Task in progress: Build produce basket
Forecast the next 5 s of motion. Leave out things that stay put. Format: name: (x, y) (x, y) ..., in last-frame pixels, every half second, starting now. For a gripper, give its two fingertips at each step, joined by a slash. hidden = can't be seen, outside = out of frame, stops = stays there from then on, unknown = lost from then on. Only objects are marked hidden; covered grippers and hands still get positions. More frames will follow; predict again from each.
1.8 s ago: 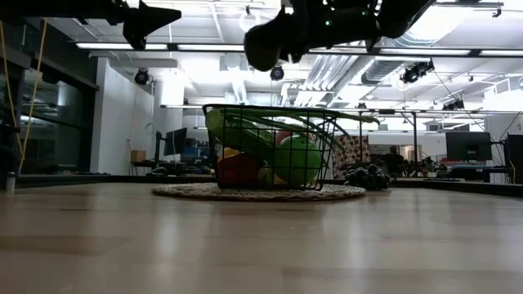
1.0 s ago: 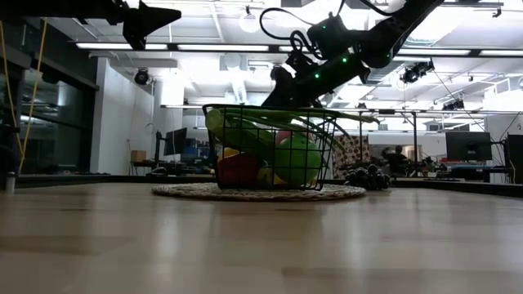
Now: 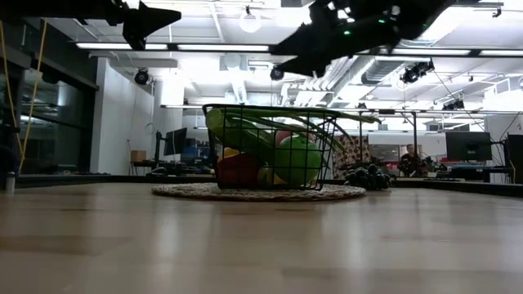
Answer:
robot's left gripper: (181, 15)/outside (181, 13)/outside (183, 16)/outside (79, 61)/(10, 15) outside outside outside outside outside outside outside
robot's right gripper: (271, 55)/(277, 70) (306, 9)/(302, 34) (305, 12)/(302, 37) (304, 21)/(301, 44) (304, 21)/(301, 45) (304, 21)/(301, 45) (303, 23)/(301, 46) (303, 25)/(300, 48) stops

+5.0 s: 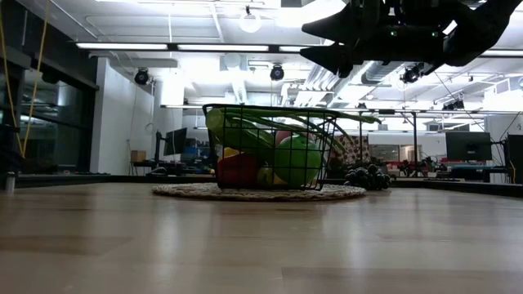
yellow mango: hidden hidden hidden hidden (204, 3) (205, 2) (217, 21) (258, 89) (259, 102) (260, 128) (260, 128)
robot's left gripper: outside outside outside outside outside outside (205, 20)/(205, 19) (251, 94)/(251, 94) (243, 87)/(250, 89) (228, 43)/(236, 33) (187, 27)/(185, 10)

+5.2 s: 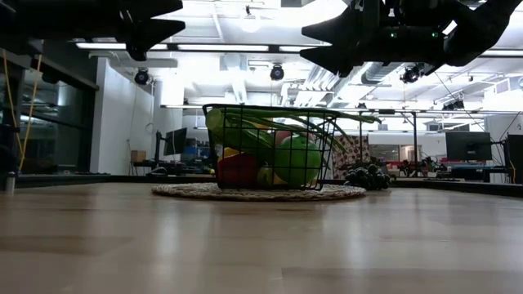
bunch of dark grapes: (367, 178) (367, 178) (367, 178) (367, 178) (367, 177) (362, 127) (347, 81) (320, 78) (290, 85) (261, 92) (253, 94)
robot's right gripper: (303, 31)/(300, 52) (313, 97)/(338, 106) (355, 158)/(385, 163) (361, 177)/(385, 181) (372, 176)/(377, 177) (359, 111)/(359, 112) (345, 38)/(345, 38) (309, 26)/(309, 26) (271, 64)/(271, 64) (255, 58)/(255, 58) (256, 62)/(259, 66)

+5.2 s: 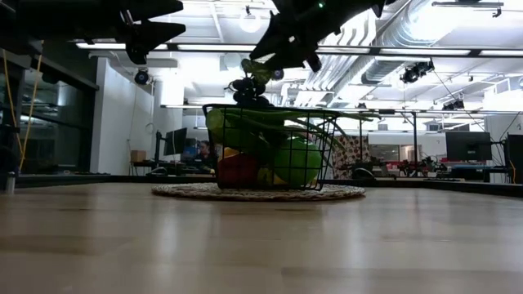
green artichoke: hidden hidden hidden hidden hidden hidden hidden hidden (311, 28) (305, 42) (299, 56)
robot's right gripper: (253, 58)/(262, 68) (312, 42)/(317, 56) outside outside outside outside outside outside (319, 16)/(316, 36) (289, 56)/(290, 66) (296, 51)/(297, 61)

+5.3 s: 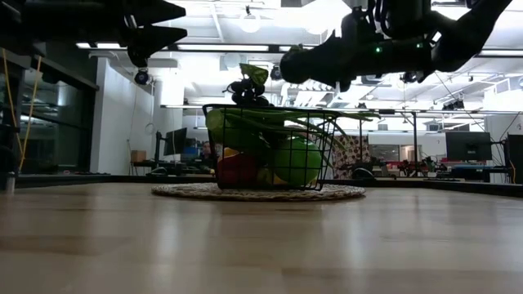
green artichoke: (296, 65) (294, 77) (291, 107) (295, 108) stops
robot's left gripper: (187, 32)/(187, 14) (187, 32)/(187, 15) (187, 33)/(187, 15) (187, 34)/(187, 17) (187, 36)/(187, 18) (187, 34)/(187, 16) (187, 35)/(187, 17) (150, 34)/(144, 19) (140, 67)/(140, 67) (142, 73)/(142, 73) (143, 74)/(143, 74)
robot's right gripper: (295, 60)/(298, 71) (295, 67)/(300, 79) (284, 86)/(292, 98) (278, 66)/(286, 82) (321, 34)/(323, 53) (326, 26)/(325, 47) (326, 26)/(325, 47) (325, 30)/(324, 51) (325, 29)/(324, 53) (334, 42)/(335, 63) (375, 54)/(374, 56)

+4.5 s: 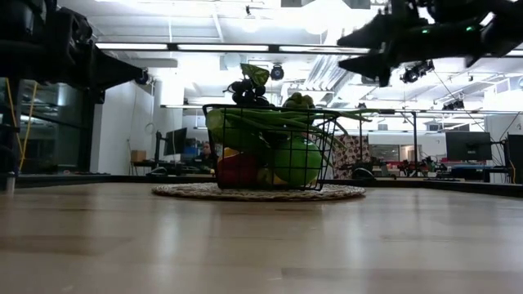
robot's right gripper: (334, 42)/(335, 63) (375, 54)/(374, 56) (402, 40)/(401, 40) (414, 33)/(414, 33) (415, 72)/(415, 72) stops

